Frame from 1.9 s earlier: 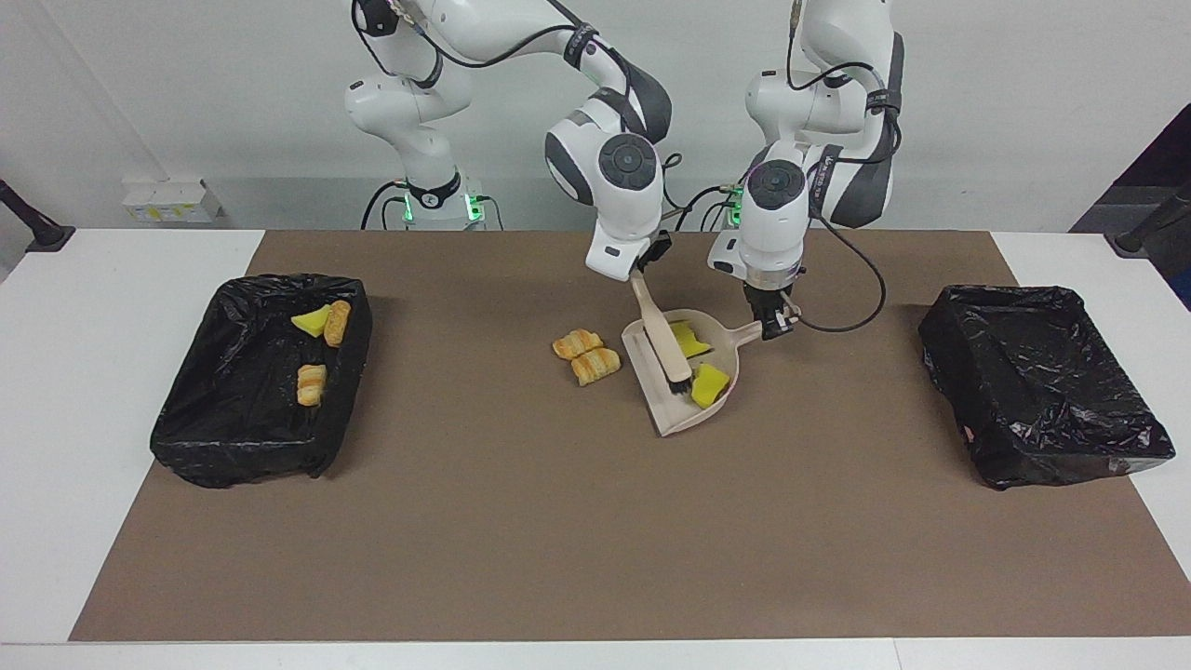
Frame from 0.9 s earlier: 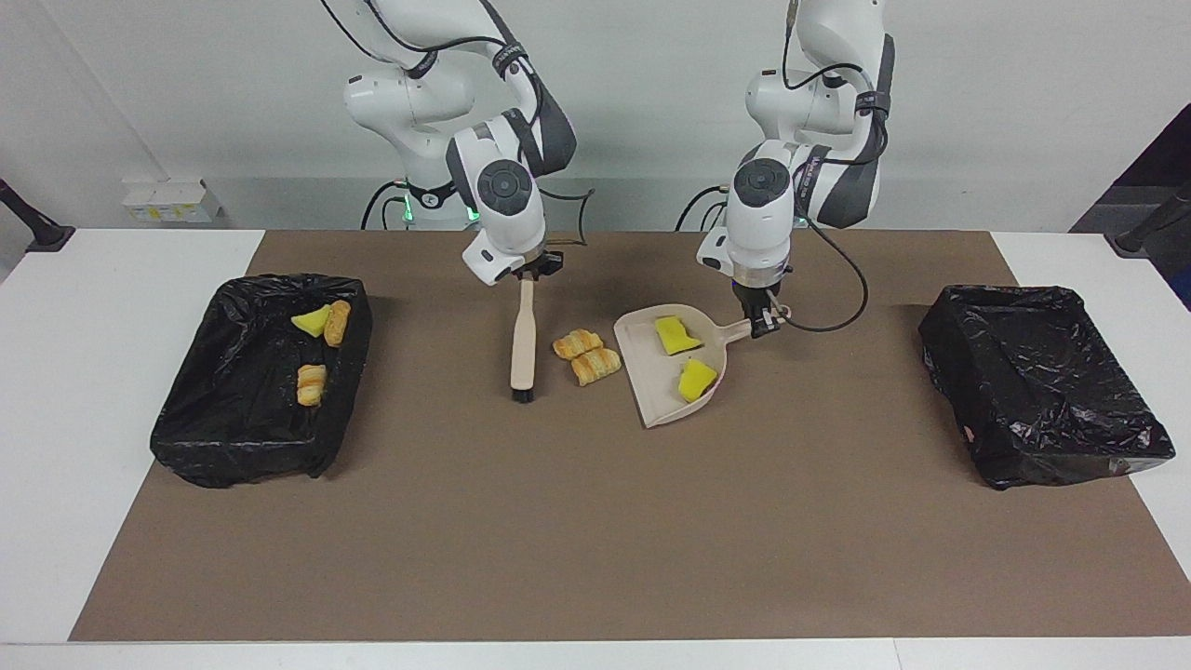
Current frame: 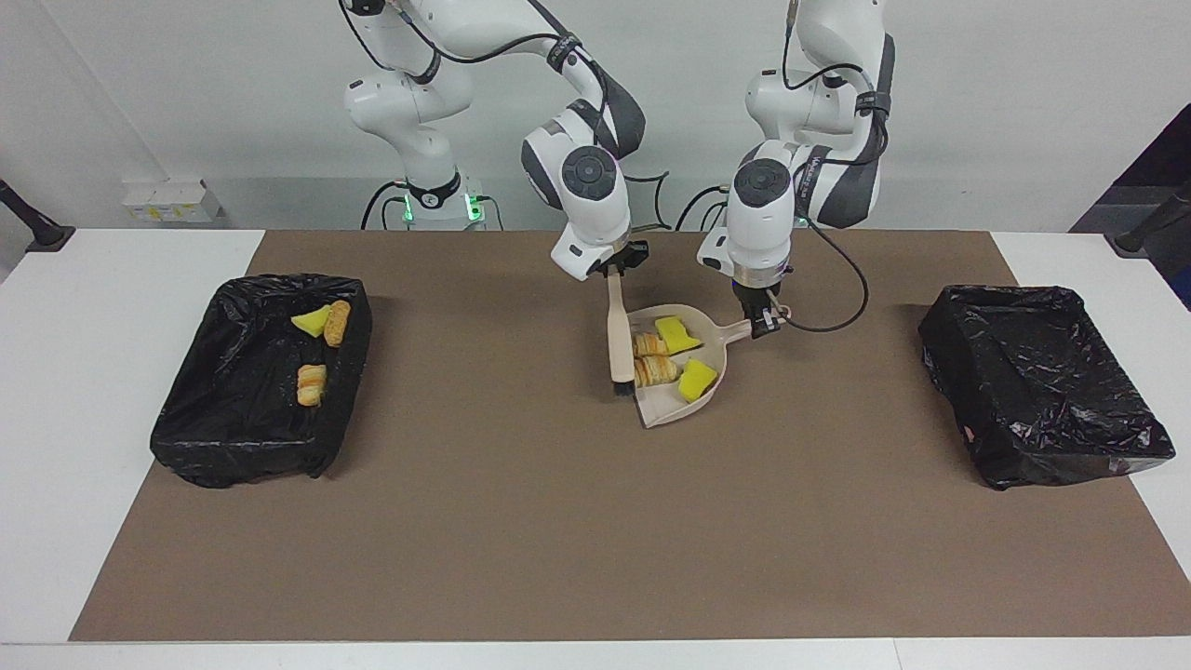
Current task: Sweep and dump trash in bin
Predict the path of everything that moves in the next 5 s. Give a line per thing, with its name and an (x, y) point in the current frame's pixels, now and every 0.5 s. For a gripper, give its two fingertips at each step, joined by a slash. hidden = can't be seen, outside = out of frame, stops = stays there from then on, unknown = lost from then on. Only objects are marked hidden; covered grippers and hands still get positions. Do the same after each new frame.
beige hand brush: (620, 333) (632, 328) (624, 301) (630, 273) (642, 272) stops
beige dustpan: (674, 361) (681, 366) (769, 382) (917, 369) (1068, 345) (1115, 320) (1117, 317) (1130, 323) (1148, 339) (1139, 333) (1141, 323)
small bread roll: (648, 346) (653, 352) (730, 378) (872, 379) (1016, 366) (1064, 331) (1034, 321) (1000, 327) stops
small bread roll: (655, 370) (664, 378) (757, 399) (914, 394) (1068, 377) (1113, 344) (1058, 338) (984, 342) stops
yellow sponge piece: (676, 335) (681, 340) (751, 353) (879, 347) (1009, 330) (1072, 301) (1082, 292) (1094, 299) (1100, 320) (1077, 314) (1062, 321)
yellow sponge piece: (696, 380) (705, 385) (802, 392) (956, 374) (1094, 342) (1158, 320) (1146, 323) (1126, 338) (1126, 358) (1087, 357) (1059, 361)
robot's left gripper: (751, 324)/(757, 336) (753, 325)/(761, 337) (820, 315)/(834, 325) (935, 284)/(954, 290) (1034, 254)/(1055, 257) (1134, 233)/(1158, 238) outside outside outside outside outside
robot's right gripper: (606, 275)/(619, 273) (617, 270)/(630, 268) (606, 247)/(619, 245) (617, 221)/(630, 221) (633, 228)/(644, 228) (635, 226)/(646, 226) (629, 234)/(649, 234) (606, 270)/(652, 274) (516, 300)/(565, 309) (388, 270)/(440, 282) (313, 227)/(374, 241)

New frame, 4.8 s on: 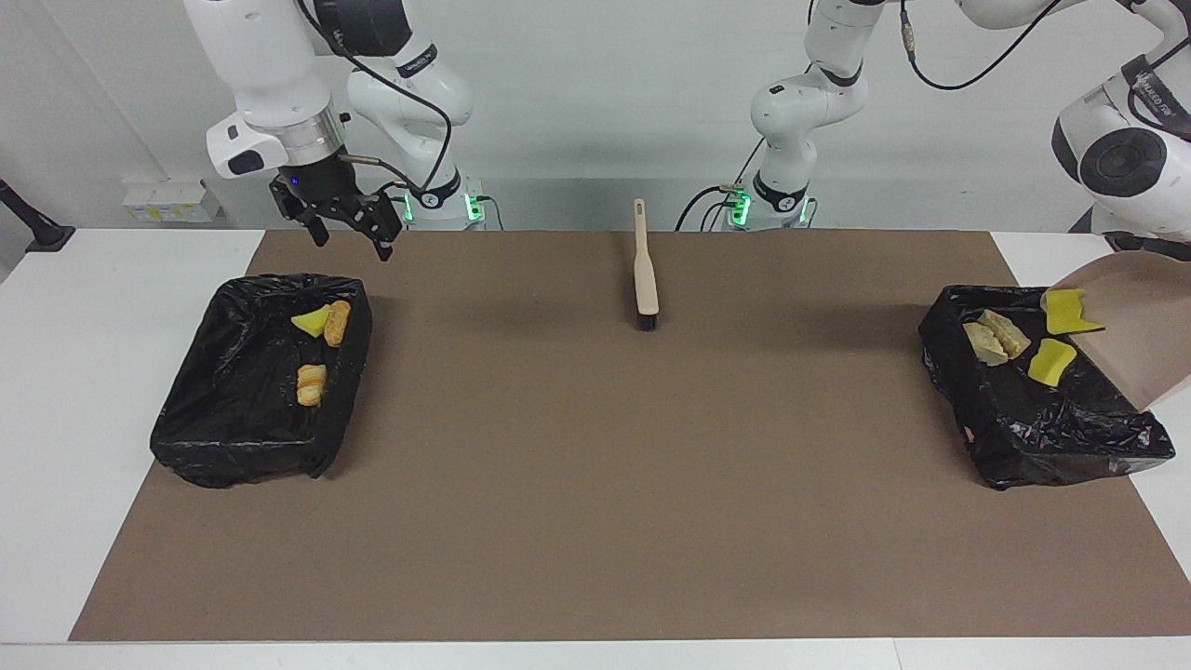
beige dustpan: (1139, 324) (1144, 322) (1115, 348) (1061, 372) (933, 396) (760, 406) (667, 443) (659, 461) (640, 471) stops
yellow sponge piece: (1068, 311) (1048, 345) hidden hidden (1051, 348) stops
yellow sponge piece: (1051, 361) (1077, 361) hidden hidden (1079, 361) stops
robot's left gripper: outside outside outside (1112, 272)/(1137, 279) (928, 295)/(951, 297) (730, 314)/(749, 315) (655, 359)/(673, 360) (644, 380)/(660, 381) (630, 387)/(647, 388) (642, 379)/(691, 379) (752, 362)/(807, 357)
robot's right gripper: (327, 244)/(385, 257) (292, 220)/(355, 233) (300, 223)/(365, 235) (314, 221)/(381, 231) (315, 221)/(381, 231) (311, 221)/(377, 232) stops

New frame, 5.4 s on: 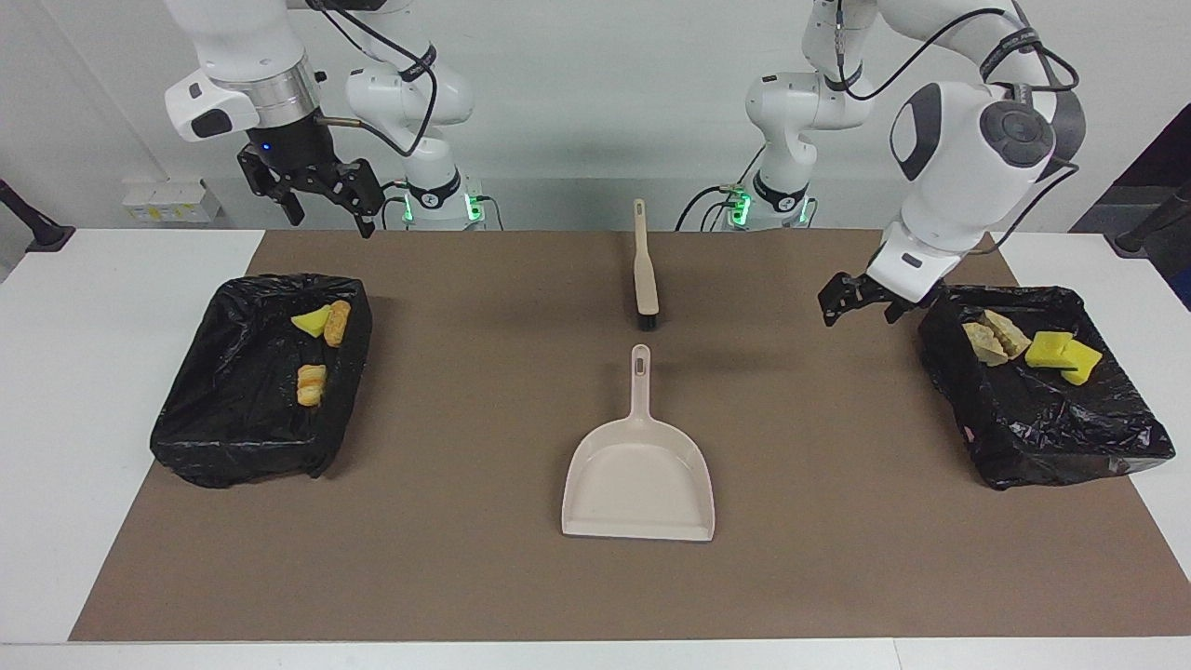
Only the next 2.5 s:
robot's left gripper: (833, 321)/(890, 317) (900, 290)/(960, 286) (922, 268)/(983, 263) (925, 267)/(986, 262) (929, 263)/(990, 257) (927, 241)/(990, 236)

